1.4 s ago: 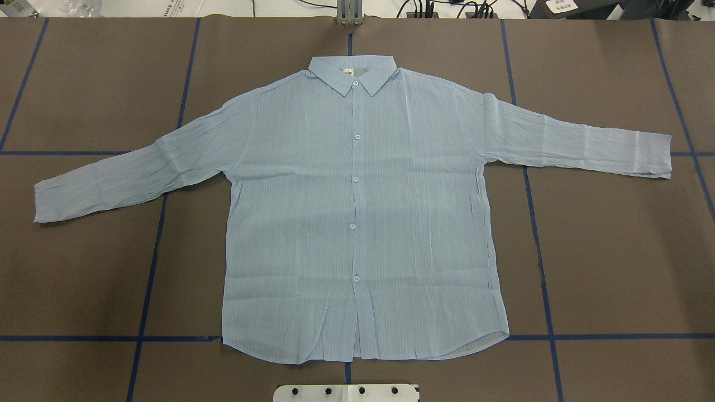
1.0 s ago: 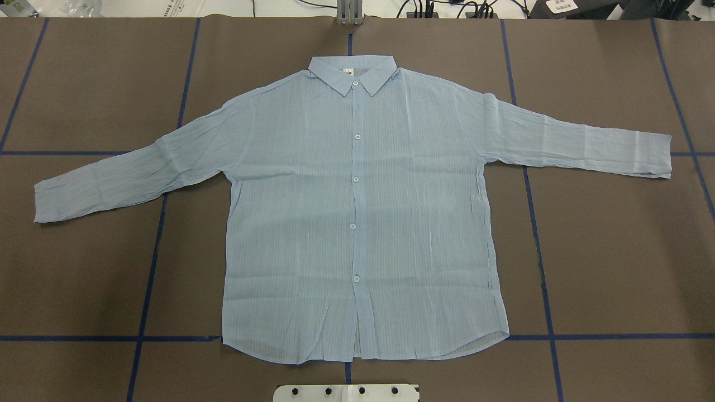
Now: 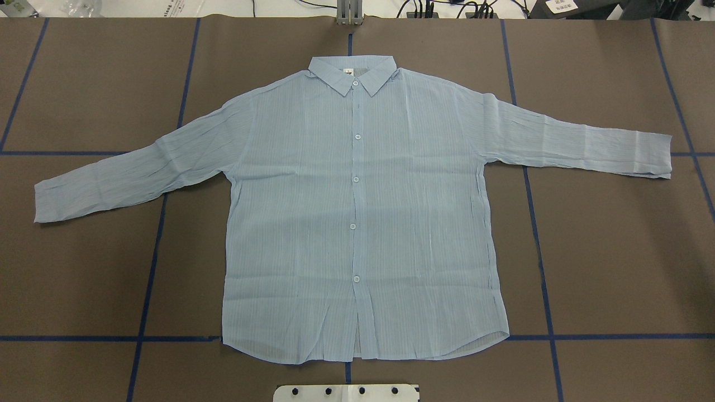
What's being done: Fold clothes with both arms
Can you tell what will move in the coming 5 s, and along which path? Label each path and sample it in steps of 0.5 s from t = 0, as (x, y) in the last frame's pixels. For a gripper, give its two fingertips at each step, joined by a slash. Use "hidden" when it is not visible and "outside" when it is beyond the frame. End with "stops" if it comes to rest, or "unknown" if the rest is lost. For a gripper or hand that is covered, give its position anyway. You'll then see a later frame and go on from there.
robot's right gripper: outside outside (689, 152)/outside (666, 152)/(702, 149) (649, 159)/(683, 155) (648, 163)/(682, 160) (653, 168)/(682, 165) (655, 169)/(680, 167) (658, 170)/(677, 169) (661, 170)/(676, 169) (668, 166)/(675, 166)

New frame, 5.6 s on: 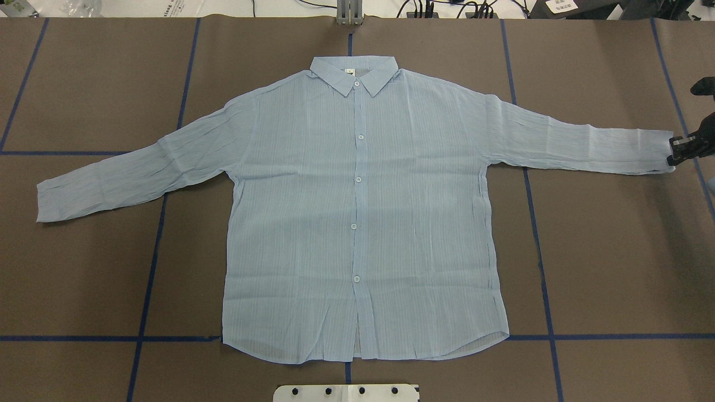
light blue shirt: (360, 208) (358, 208) (351, 208) (342, 208) (338, 211) stops
robot's left gripper: outside outside outside outside outside outside outside outside outside (1, 174)/(39, 168) (15, 204)/(46, 197)
robot's right gripper: (670, 161)/(672, 161) (655, 137)/(656, 137) (591, 85)/(592, 85) (453, 61)/(454, 61) (357, 73)/(358, 73) (318, 92)/(319, 91) (295, 117)/(299, 116) (267, 131)/(302, 122) (283, 126)/(325, 119) (355, 122)/(398, 119) (400, 124)/(444, 123)

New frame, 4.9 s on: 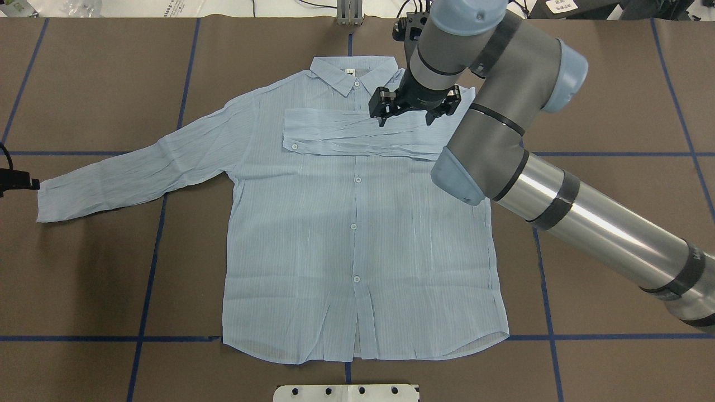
light blue shirt: (337, 212) (337, 212) (337, 212) (337, 212) (337, 212) (337, 212) (337, 212) (340, 212) (348, 213) (359, 215) (362, 216)
robot's left gripper: (9, 200)/(41, 193) (35, 213)/(59, 207) (32, 216)/(53, 210) (31, 218)/(49, 213) (34, 220)/(50, 216) (37, 222)/(48, 219) (42, 221)/(42, 221) (58, 203)/(58, 203) (138, 119)/(138, 119) (286, 86)/(287, 86) (374, 103)/(374, 103)
robot's right gripper: (396, 124)/(439, 123) (405, 126)/(449, 125) (406, 126)/(449, 125) (406, 127)/(449, 126) (407, 127)/(450, 126) (408, 127)/(451, 126) (409, 126)/(452, 125) (444, 122)/(487, 123) (505, 125)/(549, 123) (573, 128)/(619, 120) (588, 127)/(634, 118)

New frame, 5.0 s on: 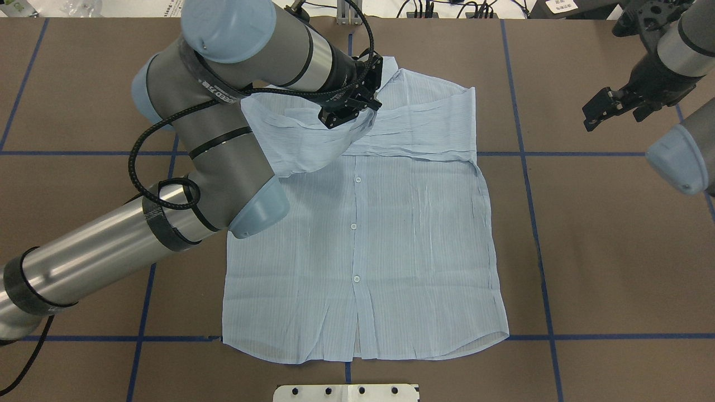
robot's left gripper: (375, 104)/(375, 104) (382, 121)/(382, 121) (407, 133)/(407, 133) (428, 160)/(436, 152) (406, 166)/(442, 142) (350, 162)/(388, 142) (271, 171)/(314, 158) (227, 182)/(272, 172) stops
robot's right gripper: (588, 127)/(634, 118) (588, 127)/(634, 118) (588, 128)/(633, 118) (587, 128)/(633, 119) (580, 128)/(625, 120) (561, 141)/(605, 135) (523, 203)/(566, 200) (507, 266)/(549, 265) (493, 302)/(535, 302) (491, 315)/(530, 313) (486, 325)/(520, 323)

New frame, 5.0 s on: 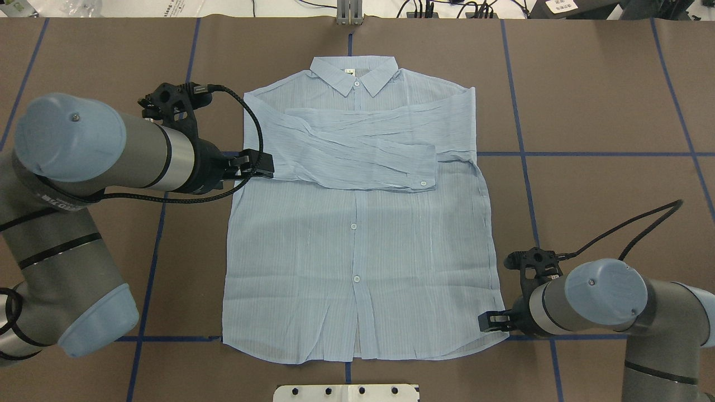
robot's left gripper: (224, 182)/(269, 172) (224, 182)/(269, 172) (223, 182)/(269, 173) (223, 182)/(269, 173) (223, 182)/(269, 173) (223, 182)/(269, 173) (218, 185)/(263, 176) (197, 223)/(242, 213) (215, 301)/(255, 289) (216, 326)/(254, 314) (217, 332)/(251, 322)
robot's right gripper: (486, 325)/(520, 323) (488, 328)/(516, 326) (491, 332)/(514, 331) (493, 332)/(513, 331) (494, 332)/(514, 331) (501, 332)/(508, 332) (504, 329)/(504, 329) (498, 320)/(498, 320) (495, 316)/(495, 316) stops

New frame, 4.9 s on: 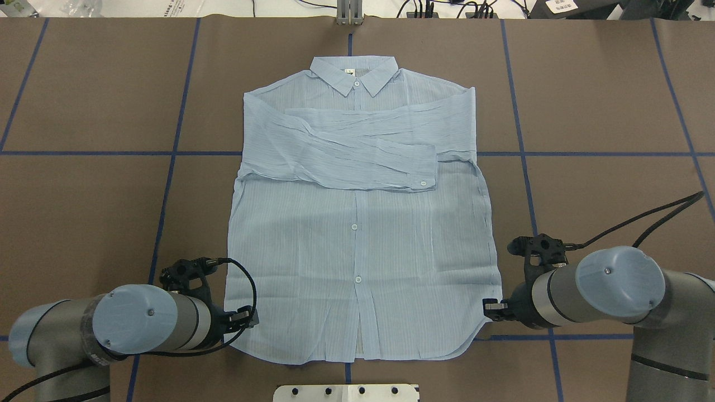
light blue shirt: (362, 217) (362, 217) (362, 217) (362, 216) (361, 216) (360, 213) (360, 209) (361, 204) (362, 198) (361, 184) (360, 168)
robot's left gripper: (216, 331)/(252, 321) (219, 333)/(249, 325) (226, 331)/(242, 327) (228, 331)/(239, 328) (230, 330)/(230, 330) (227, 323)/(227, 323) (241, 301)/(241, 300) (232, 289)/(233, 289) (227, 286)/(227, 286) (222, 258)/(222, 258) (212, 210)/(212, 210)
robot's right gripper: (495, 314)/(495, 314) (495, 313)/(495, 313) (496, 310)/(497, 310) (497, 309)/(497, 309) (499, 303)/(499, 303) (498, 289)/(498, 289) (500, 281)/(500, 281) (507, 270)/(507, 270) (508, 264)/(509, 264) (508, 241)/(508, 241) (507, 195)/(507, 195)

